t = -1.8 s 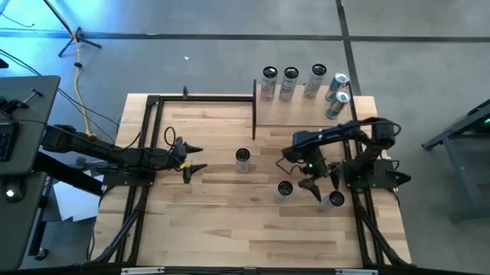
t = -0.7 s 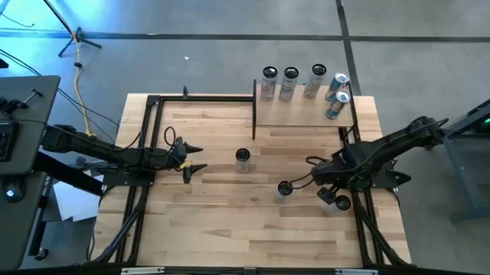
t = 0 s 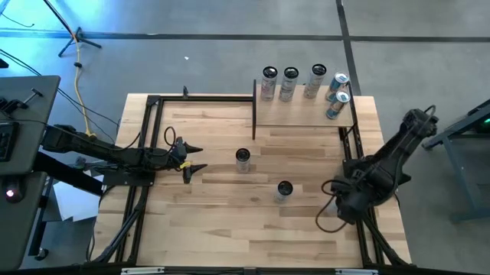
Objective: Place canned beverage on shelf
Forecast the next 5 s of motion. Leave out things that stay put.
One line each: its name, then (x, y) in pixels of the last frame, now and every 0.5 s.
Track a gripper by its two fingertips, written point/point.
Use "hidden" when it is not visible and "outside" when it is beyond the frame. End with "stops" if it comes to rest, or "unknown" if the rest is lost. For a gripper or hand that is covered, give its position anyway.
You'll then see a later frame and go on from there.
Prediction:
silver can with black lid: (337, 206) (335, 204) hidden hidden hidden (308, 167) (305, 160) (310, 160) (308, 159) stops
robot's right gripper: (341, 212)/(349, 193) (336, 212)/(345, 193) (335, 213)/(347, 199) (327, 207)/(339, 202) (314, 185)/(326, 189) (303, 161)/(314, 168) (301, 155)/(312, 161) (306, 155)/(320, 162) (302, 150)/(317, 153) (301, 152)/(316, 149) (300, 155)/(313, 150)

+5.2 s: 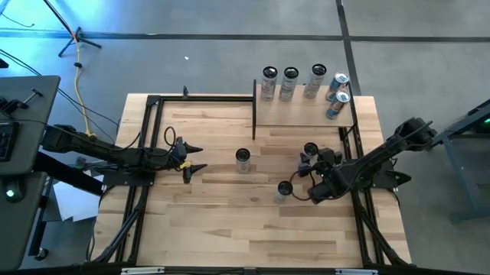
silver can with black lid: (308, 156) (305, 154) (301, 149) (306, 134) (312, 120) (316, 107) stops
robot's right gripper: (300, 153)/(313, 149) (299, 150)/(310, 147) (295, 144)/(306, 140) (306, 114)/(319, 112) (311, 103)/(326, 104) (313, 98)/(327, 100) (311, 96)/(326, 99) (309, 96)/(327, 99) (305, 102)/(326, 104) (300, 129)/(320, 128) (292, 163)/(308, 157)

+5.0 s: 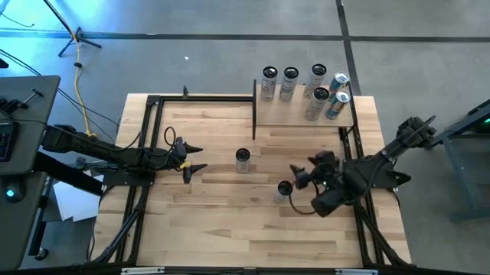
silver can with black lid: (283, 192) (283, 192) hidden (283, 192) (283, 192) (283, 192) (283, 192) (285, 180) (284, 150) (286, 132) (283, 153)
robot's right gripper: (292, 163)/(308, 157) (275, 186)/(286, 176) (280, 199)/(290, 188) (279, 192)/(292, 180) (277, 193)/(294, 180) (277, 193)/(293, 181) (281, 192)/(290, 183) (282, 179)/(292, 171) (287, 149)/(296, 141) (289, 124)/(297, 116) (284, 158)/(291, 147)

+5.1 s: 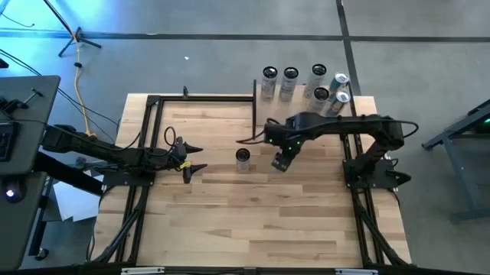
silver can with black lid: (282, 157) (281, 156) (281, 156) (281, 155) (281, 155) (281, 154) (282, 154) (281, 142) (286, 123) (290, 111) (291, 108)
robot's right gripper: (282, 160)/(288, 150) (281, 159)/(288, 150) (277, 155)/(287, 143) (274, 157)/(290, 145) (272, 159)/(291, 157) (273, 154)/(291, 154) (276, 152)/(287, 151) (274, 149)/(286, 146) (282, 117)/(295, 116) (284, 109)/(296, 110) (284, 105)/(296, 107)

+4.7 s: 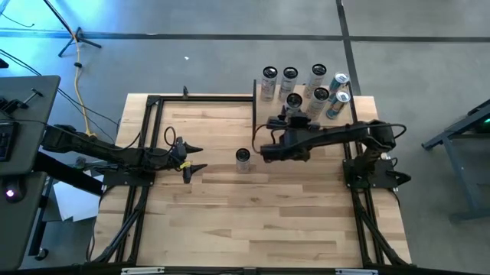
robot's right gripper: (285, 106)/(297, 108) (283, 104)/(295, 106) (282, 103)/(297, 106) (280, 109)/(296, 112) (275, 138)/(292, 138) (239, 164)/(253, 154) (238, 160)/(251, 149) (232, 159)/(244, 147) (238, 162)/(249, 150) stops

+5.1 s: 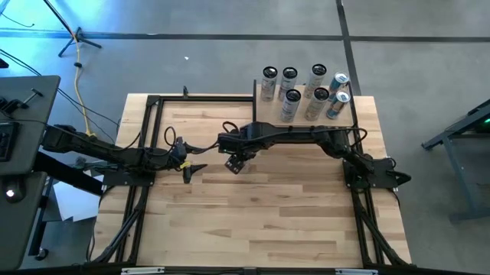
silver can with black lid: (243, 160) (243, 160) hidden hidden (255, 147) (253, 145) stops
robot's right gripper: (238, 161)/(249, 149) (239, 163)/(248, 152) (237, 160)/(246, 151) (248, 164)/(256, 154) (252, 148)/(261, 140) (247, 142)/(257, 135) (246, 142)/(257, 135) (246, 148)/(259, 141) (245, 148)/(260, 142) (246, 148)/(260, 145) (244, 142)/(259, 139)

